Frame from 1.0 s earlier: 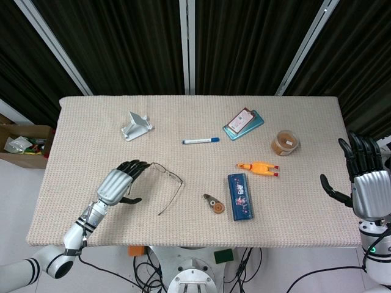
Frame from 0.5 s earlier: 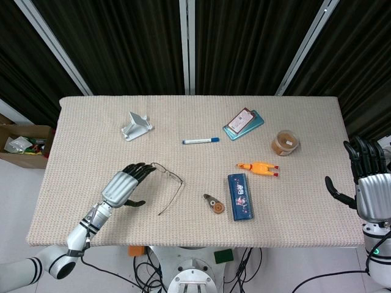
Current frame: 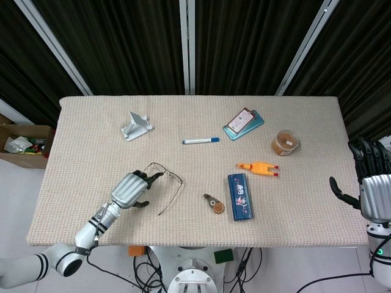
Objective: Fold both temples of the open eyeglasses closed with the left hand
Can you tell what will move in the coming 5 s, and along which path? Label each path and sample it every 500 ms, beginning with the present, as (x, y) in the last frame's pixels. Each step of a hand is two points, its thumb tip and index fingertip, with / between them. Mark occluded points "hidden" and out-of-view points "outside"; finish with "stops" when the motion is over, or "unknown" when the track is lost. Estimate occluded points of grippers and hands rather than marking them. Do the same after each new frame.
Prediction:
wire-frame eyeglasses: (163, 179) (163, 179) (161, 178) (163, 165) (163, 164) (164, 164) (165, 164) (165, 164) (168, 166) stops
left robot hand: (149, 203)/(163, 173) (152, 197)/(166, 175) (153, 190)/(166, 170) (156, 186)/(169, 165) (153, 185)/(167, 164) (127, 178)/(138, 155) (123, 168)/(130, 142) (138, 167)/(148, 140) (150, 174)/(164, 149) (151, 176)/(165, 151) (136, 173)/(146, 145)
right robot hand: (331, 178)/(349, 143) (335, 176)/(353, 143) (336, 175)/(353, 143) (336, 175)/(353, 143) (338, 175)/(356, 143) (342, 175)/(361, 144) (340, 175)/(359, 143) (339, 175)/(357, 142) (340, 176)/(358, 144) stops

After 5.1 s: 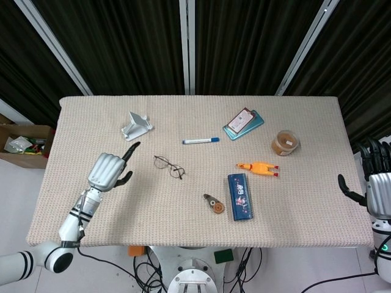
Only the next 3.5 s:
left robot hand: (131, 172)/(140, 142) (161, 196)/(177, 170) (176, 201)/(194, 178) (171, 190)/(186, 166) (162, 187)/(176, 161) (158, 184)/(169, 160) (157, 181)/(168, 160) (140, 175)/(146, 147)
right robot hand: (340, 175)/(359, 144) (344, 175)/(363, 143) (348, 174)/(368, 142) (348, 174)/(368, 142) (347, 174)/(366, 143) (346, 175)/(365, 144) (346, 176)/(364, 144) (349, 177)/(368, 145)

